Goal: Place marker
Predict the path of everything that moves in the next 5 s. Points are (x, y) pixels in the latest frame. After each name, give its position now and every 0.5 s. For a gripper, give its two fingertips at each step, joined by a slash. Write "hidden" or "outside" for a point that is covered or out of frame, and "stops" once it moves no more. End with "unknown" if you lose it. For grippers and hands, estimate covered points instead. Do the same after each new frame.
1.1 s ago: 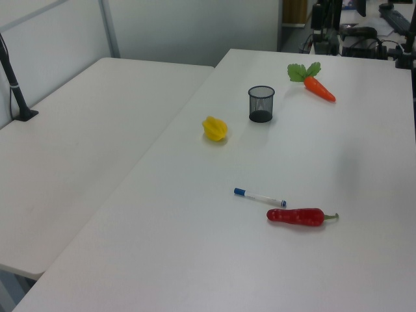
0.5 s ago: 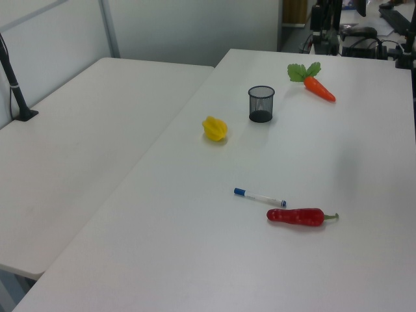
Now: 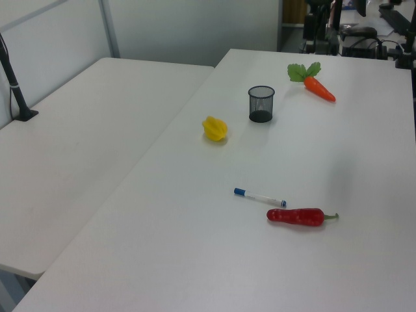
white marker with blue cap: (260, 198) (260, 198) (260, 198) (260, 198) (260, 198) (260, 198) (260, 197) (260, 193) (259, 163) (265, 113) (268, 71)
gripper: (320, 38)/(310, 52) (309, 60)/(297, 74) (286, 87)/(270, 100) (270, 119)/(256, 134) (262, 152)/(249, 170) (258, 175)/(247, 192) (253, 187)/(246, 198) (249, 190)/(247, 194) (245, 166)/(243, 170) (254, 103)/(251, 105) (259, 63)/(256, 65)

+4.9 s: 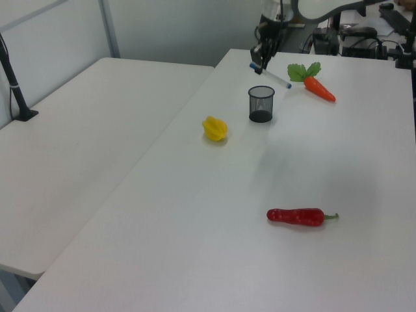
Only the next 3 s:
white marker with blue cap: (270, 76) (263, 60) (259, 67) (257, 77) (259, 96) (259, 99) (259, 99)
gripper: (261, 71)/(258, 73) (256, 53)/(253, 55) (253, 60)/(250, 62) (250, 72)/(248, 74) (252, 71)/(245, 76) (253, 66)/(238, 76) (269, 63)/(257, 78)

